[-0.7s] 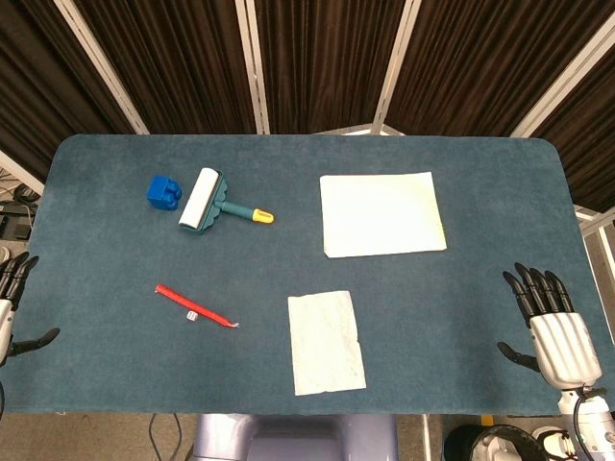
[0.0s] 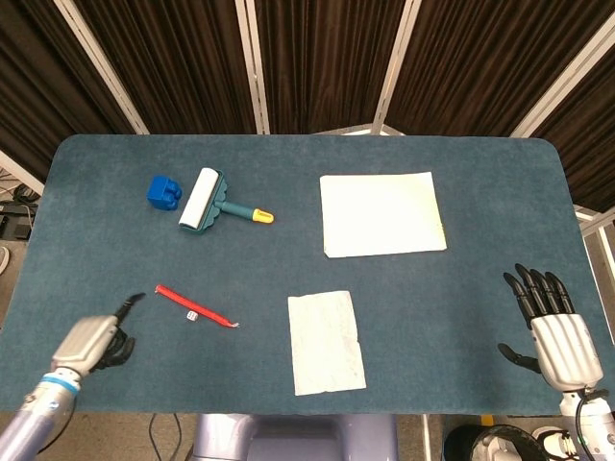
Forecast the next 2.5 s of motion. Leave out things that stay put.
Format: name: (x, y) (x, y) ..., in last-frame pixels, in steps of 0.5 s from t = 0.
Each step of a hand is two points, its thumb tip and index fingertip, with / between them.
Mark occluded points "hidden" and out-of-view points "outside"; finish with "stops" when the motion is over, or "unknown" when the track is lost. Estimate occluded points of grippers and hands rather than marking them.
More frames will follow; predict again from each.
left robot hand: (133, 340)/(144, 294) (159, 343)/(176, 309) (174, 348)/(191, 315) (175, 355)/(192, 320) (154, 349)/(162, 303) (127, 331)/(120, 268)

